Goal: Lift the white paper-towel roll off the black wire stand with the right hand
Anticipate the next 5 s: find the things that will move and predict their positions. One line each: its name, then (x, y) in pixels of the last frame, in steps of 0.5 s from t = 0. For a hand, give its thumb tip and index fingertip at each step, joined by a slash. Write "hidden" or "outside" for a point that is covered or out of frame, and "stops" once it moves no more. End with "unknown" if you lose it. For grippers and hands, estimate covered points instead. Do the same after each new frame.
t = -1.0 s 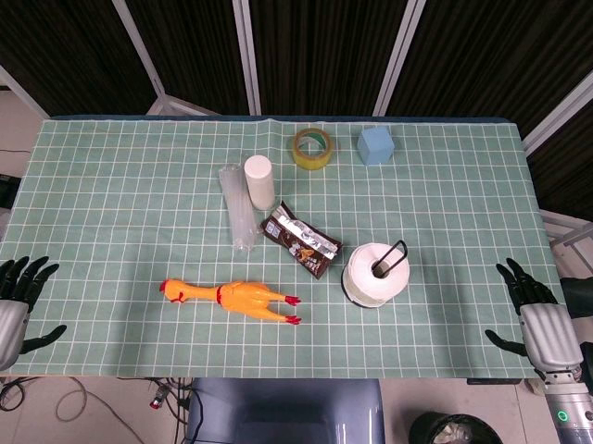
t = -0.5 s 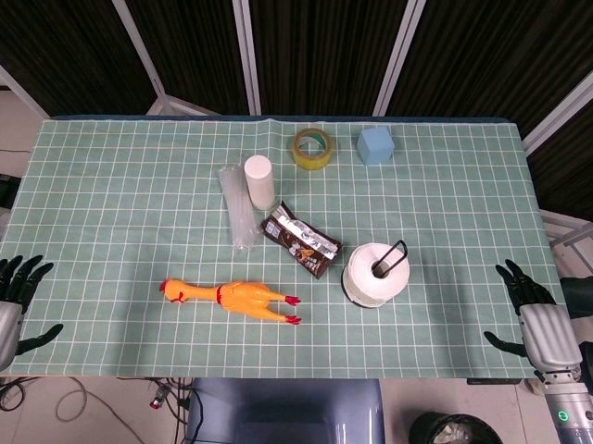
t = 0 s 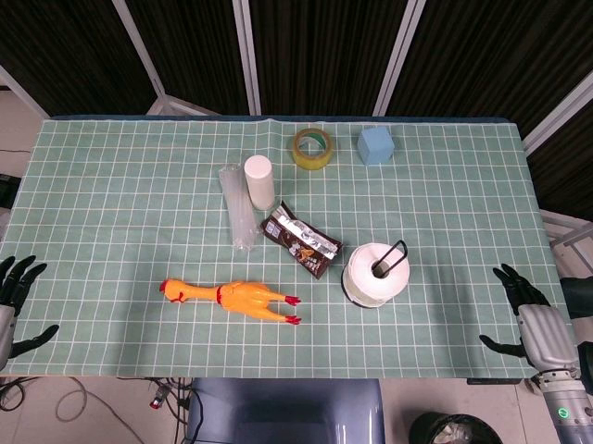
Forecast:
white paper-towel roll: (376, 275) (376, 275) (376, 275) (376, 275) (376, 275) (372, 269) (372, 264) (373, 252) (385, 215) (410, 170) (453, 152)
black wire stand: (372, 277) (372, 277) (372, 277) (372, 277) (372, 277) (369, 272) (366, 266) (364, 261) (365, 242) (370, 228) (373, 228)
right robot hand: (480, 337)/(494, 269) (450, 340)/(463, 274) (411, 325)/(432, 279) (385, 319)/(410, 273) (371, 306)/(401, 248) (361, 293)/(396, 240) (361, 286)/(393, 235) (363, 275)/(399, 227) (373, 241)/(413, 188) (395, 199)/(443, 140) (435, 183)/(492, 119)

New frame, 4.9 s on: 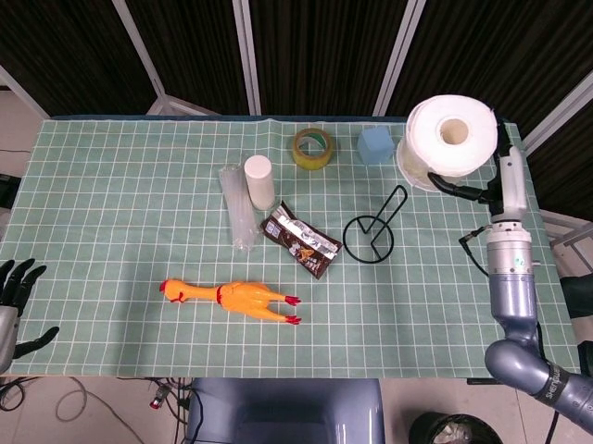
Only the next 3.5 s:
white paper-towel roll: (448, 142) (474, 189) (480, 235) (455, 265) (439, 271) stops
right robot hand: (429, 175)/(487, 109) (458, 218)/(511, 158) (468, 260)/(512, 206) (446, 286)/(481, 239) (438, 286)/(470, 236) (471, 281)/(504, 218) (487, 327)/(494, 259) (490, 350)/(485, 284)

